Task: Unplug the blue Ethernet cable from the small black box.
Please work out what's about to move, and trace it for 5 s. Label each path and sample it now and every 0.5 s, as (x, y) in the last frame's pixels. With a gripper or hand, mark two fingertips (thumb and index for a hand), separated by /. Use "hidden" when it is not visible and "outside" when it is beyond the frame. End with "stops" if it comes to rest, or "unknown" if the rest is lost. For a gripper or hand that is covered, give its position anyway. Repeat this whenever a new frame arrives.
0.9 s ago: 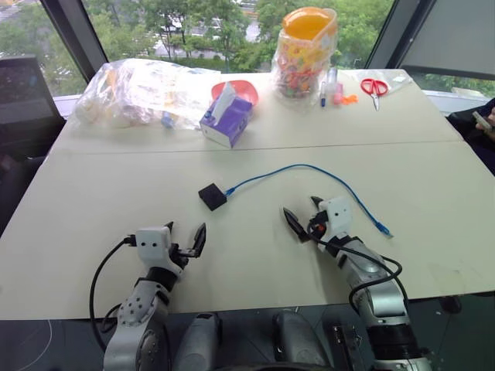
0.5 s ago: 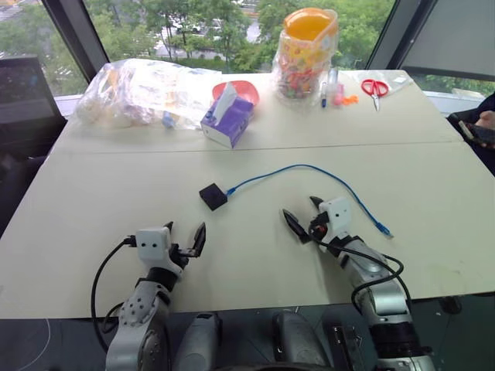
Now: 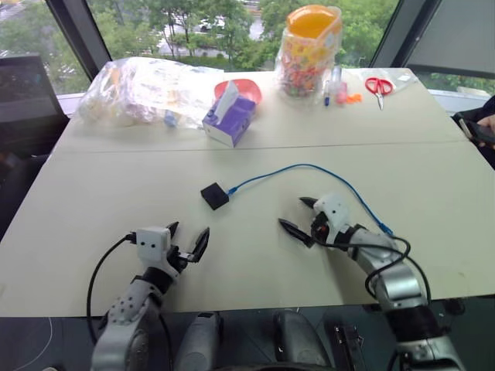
small black box: (215, 196) (210, 195) (206, 196) (204, 195) (205, 191) (219, 173) (232, 157) (231, 160) (230, 162) (231, 168) (232, 177)
blue Ethernet cable: (324, 171) (320, 169) (316, 165) hidden (318, 167) (325, 164) (331, 163) (329, 165) (328, 166) (326, 166) (323, 168)
left gripper: (179, 222)/(209, 227) (156, 193)/(186, 204) (153, 197)/(183, 208) (144, 201)/(178, 210) (139, 196)/(175, 204) (168, 172)/(199, 182) (197, 160)/(221, 171) (214, 161)/(227, 170) (227, 162)/(231, 169) (227, 166)/(230, 174) (227, 175)/(228, 183)
right gripper: (299, 198)/(278, 219) (267, 158)/(263, 189) (230, 173)/(237, 199) (215, 184)/(224, 201) (218, 186)/(221, 190) (234, 172)/(236, 171) (248, 158)/(249, 154) (248, 159)/(249, 155) (248, 160)/(249, 156) (245, 166)/(248, 157) (246, 149)/(251, 186)
human hand: (478, 123)/(476, 140) (478, 116)/(478, 137) (472, 111)/(476, 135) (468, 111)/(472, 133) (461, 110)/(466, 131) (461, 110)/(465, 131) (464, 111)/(468, 133) (466, 112)/(470, 133) (467, 112)/(472, 134) stops

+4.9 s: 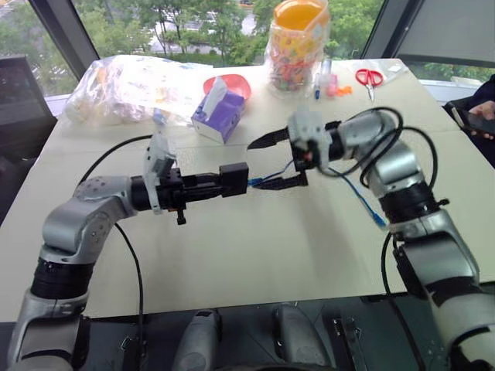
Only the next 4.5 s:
small black box: (234, 179) (225, 167) (222, 159) (225, 161) (226, 165) (226, 167) (221, 170) (230, 175) (240, 178) (240, 182)
blue Ethernet cable: (323, 167) (320, 171) (319, 174) (319, 175) (320, 176) (320, 176) (339, 170) (364, 164) (371, 163) (370, 162)
left gripper: (228, 177)/(230, 185) (221, 165)/(223, 173) (218, 158)/(220, 166) (220, 159)/(222, 167) (221, 163)/(222, 172) (220, 164)/(222, 173) (216, 168)/(218, 176) (226, 175)/(229, 181) (237, 179)/(240, 185) (231, 182)/(245, 196)
right gripper: (247, 148)/(252, 186) (241, 152)/(249, 185) (239, 158)/(245, 180) (244, 163)/(242, 174) (244, 166)/(243, 176) (244, 168)/(243, 176) (262, 168)/(260, 175) (280, 164)/(278, 170) (285, 163)/(282, 167) (289, 162)/(280, 171)

